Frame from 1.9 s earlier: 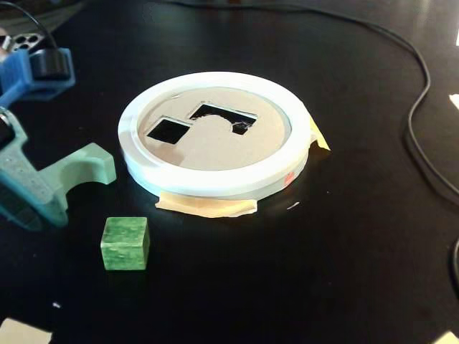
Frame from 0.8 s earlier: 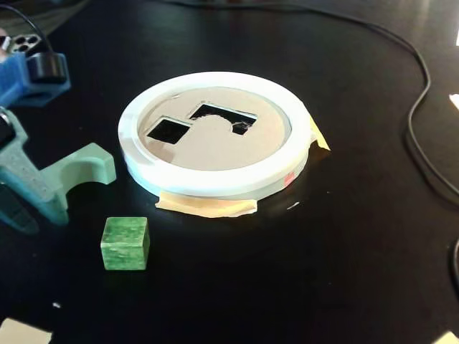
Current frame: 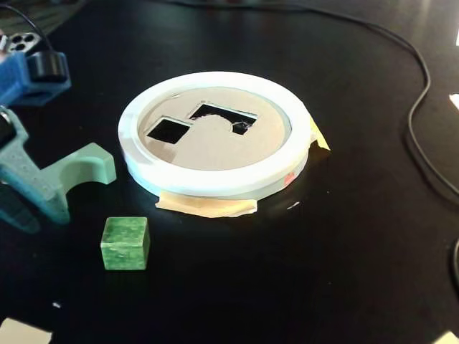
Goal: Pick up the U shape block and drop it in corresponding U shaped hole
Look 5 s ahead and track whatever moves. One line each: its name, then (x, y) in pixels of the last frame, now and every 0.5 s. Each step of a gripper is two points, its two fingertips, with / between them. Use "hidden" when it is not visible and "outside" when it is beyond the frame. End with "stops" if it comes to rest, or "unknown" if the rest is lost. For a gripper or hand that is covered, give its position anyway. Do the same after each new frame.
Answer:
light green U-shaped block: (75, 176) (75, 176) (75, 176) (75, 176) (75, 176) (75, 176) (71, 174) (70, 173) (72, 118) (91, 68) (154, 57)
gripper: (54, 232)/(72, 225) (57, 221)/(74, 211) (47, 176)/(58, 169) (31, 118)/(49, 125) (51, 143)/(70, 154) (58, 168)/(77, 181) (61, 167)/(64, 169) (61, 167)/(62, 167) (43, 149)/(44, 149) (88, 65)/(88, 66) (161, 48)/(161, 49)

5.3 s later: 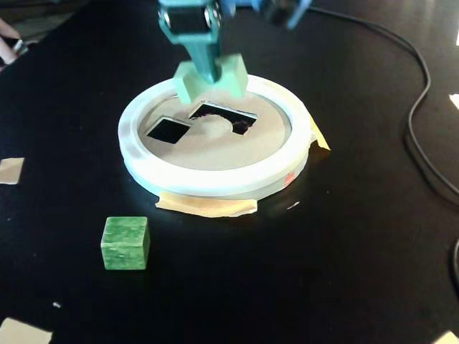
light green U-shaped block: (211, 77) (214, 91) (214, 98) (224, 103) (229, 102) (232, 101) (230, 103) (226, 107) (222, 109) stops
gripper: (211, 75)/(211, 75) (214, 93)/(214, 93) (215, 93)/(215, 93) (227, 98)/(227, 99) (238, 94)/(236, 115) (238, 93)/(237, 96) (215, 106)/(215, 107) (233, 91)/(232, 96) (238, 83)/(245, 104) (217, 36)/(254, 39) (193, 13)/(256, 6)

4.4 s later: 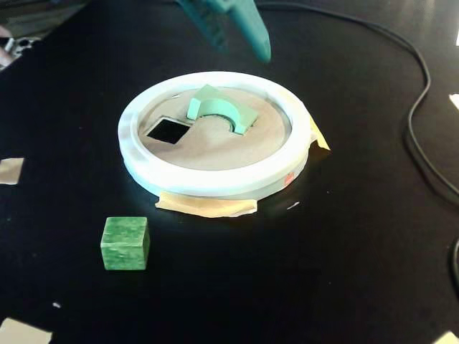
gripper: (223, 53)/(255, 59) (193, 13)/(254, 8) (202, 39)/(269, 33) (158, 65)/(224, 60) (188, 64)/(242, 45) (201, 72)/(251, 50) (211, 95)/(261, 78) (220, 102)/(267, 85) (193, 89)/(237, 67) (184, 23)/outside (56, 150)/(110, 118)

